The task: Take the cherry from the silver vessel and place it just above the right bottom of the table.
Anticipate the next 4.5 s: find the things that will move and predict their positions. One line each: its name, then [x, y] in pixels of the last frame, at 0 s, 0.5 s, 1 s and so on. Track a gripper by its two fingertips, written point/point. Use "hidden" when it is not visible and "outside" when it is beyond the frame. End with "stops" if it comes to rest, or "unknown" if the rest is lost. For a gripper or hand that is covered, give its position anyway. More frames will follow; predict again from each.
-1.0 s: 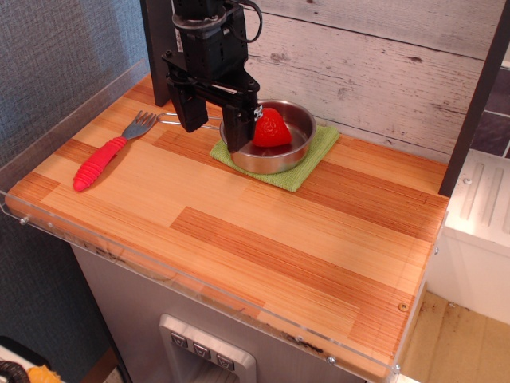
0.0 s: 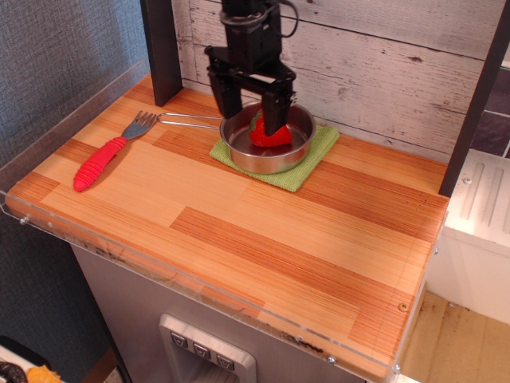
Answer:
red toy strawberry: [270, 128] [271, 128] [270, 130] [274, 119] [301, 171] [330, 231] [337, 245] [339, 248] stops
black robot gripper: [232, 114]/[273, 132] [244, 129]/[284, 144] [246, 138]/[287, 148] [253, 127]/[294, 143] [277, 176]/[322, 199] [302, 230]/[351, 262] [305, 235]/[357, 268] [303, 227]/[358, 259] [289, 199]/[345, 229] [262, 187]/[319, 214]

